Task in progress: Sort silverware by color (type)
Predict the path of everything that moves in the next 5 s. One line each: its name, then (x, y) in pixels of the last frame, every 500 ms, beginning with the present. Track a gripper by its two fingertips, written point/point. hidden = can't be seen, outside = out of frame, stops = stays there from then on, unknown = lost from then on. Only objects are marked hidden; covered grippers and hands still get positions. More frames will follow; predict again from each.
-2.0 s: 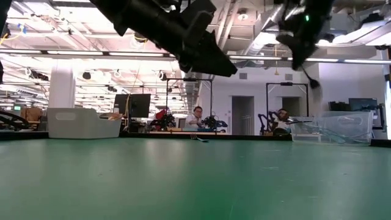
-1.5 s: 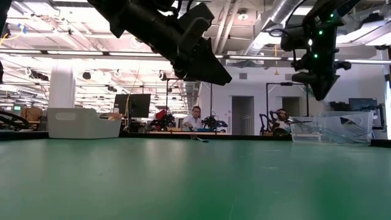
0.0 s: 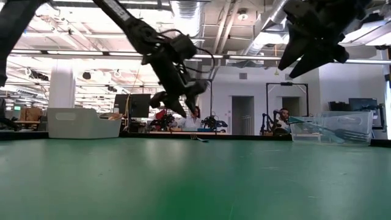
robot's left gripper: (186, 115)/(194, 113) (194, 129)/(202, 129) (193, 135)/(201, 135) (194, 136)/(196, 136) (197, 132)/(201, 132) (201, 134)/(201, 134) (175, 138)/(175, 138) (186, 129)/(186, 129) (192, 133)/(192, 133) (206, 134)/(206, 134) (202, 134)/(202, 134)
robot's right gripper: (278, 69)/(290, 78) (280, 68)/(292, 77) (285, 63)/(295, 72) (293, 56)/(301, 67) (294, 56)/(302, 68) (298, 60)/(306, 70) (301, 62)/(308, 72) (299, 61)/(307, 73) (301, 62)/(309, 73) (299, 64)/(308, 75) (298, 65)/(308, 77)

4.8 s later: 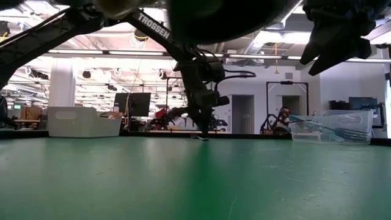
teal-handled metal fork: (200, 139) (200, 139) (190, 139) (181, 140) (175, 140) (170, 140) (167, 140) (182, 121) (215, 72) (217, 34) (218, 21)
robot's left gripper: (205, 134)/(205, 134) (202, 134)/(202, 134) (183, 144)/(183, 144) (173, 140)/(173, 140) (171, 134)/(171, 133) (163, 147)/(163, 146) (162, 143)/(162, 143) (173, 137)/(173, 137) (213, 82)/(213, 82) (223, 20)/(223, 20) (221, 5)/(221, 5)
robot's right gripper: (299, 64)/(309, 76) (280, 67)/(293, 77) (258, 54)/(270, 67) (261, 52)/(272, 66) (263, 51)/(274, 65) (268, 53)/(278, 67) (267, 57)/(278, 70) (263, 56)/(275, 68) (242, 64)/(256, 75) (219, 9)/(228, 24) outside

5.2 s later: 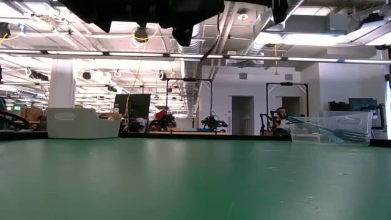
teal-handled metal fork: (219, 18) hidden (368, 5) (357, 48) (330, 76) (325, 95) (326, 112) (326, 128) stops
robot's left gripper: (221, 4)/(221, 3) (216, 40)/(215, 34) (207, 62)/(206, 57) (209, 59)/(210, 55) (209, 61)/(210, 56) (182, 95)/(185, 93) (176, 90)/(179, 89) (169, 35)/(170, 32) outside outside (106, 18)/(105, 15)
robot's right gripper: outside (261, 3)/(262, 4) (385, 10)/(384, 11) (351, 47)/(352, 47) (316, 70)/(316, 70) (314, 98)/(318, 97) (279, 80)/(288, 83) outside/(247, 15) outside outside (306, 11)/(305, 12)

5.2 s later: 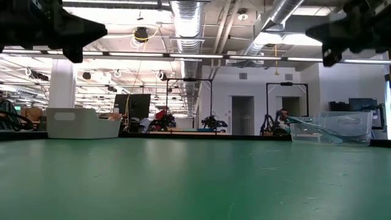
robot's left gripper: (107, 28)/(105, 26) (104, 30)/(103, 26) (97, 39)/(95, 36) (95, 50)/(93, 47) (94, 46)/(92, 43) (90, 40)/(88, 37) (89, 38)/(86, 35) (96, 47)/(94, 45) (96, 47)/(94, 45) stops
robot's right gripper: (308, 28)/(307, 29) (308, 32)/(307, 32) (306, 44)/(305, 45) (302, 61)/(302, 62) (311, 44)/(311, 44) (317, 39)/(316, 39) (337, 25)/(336, 26) (333, 27)/(331, 29) (333, 27)/(332, 29) (319, 36)/(318, 38) (317, 44)/(315, 45)

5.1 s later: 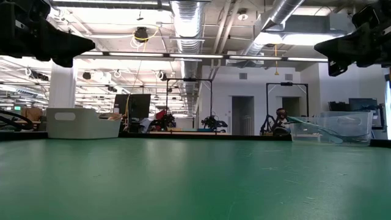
robot's right gripper: (317, 46)/(315, 47) (317, 52)/(316, 54) stops

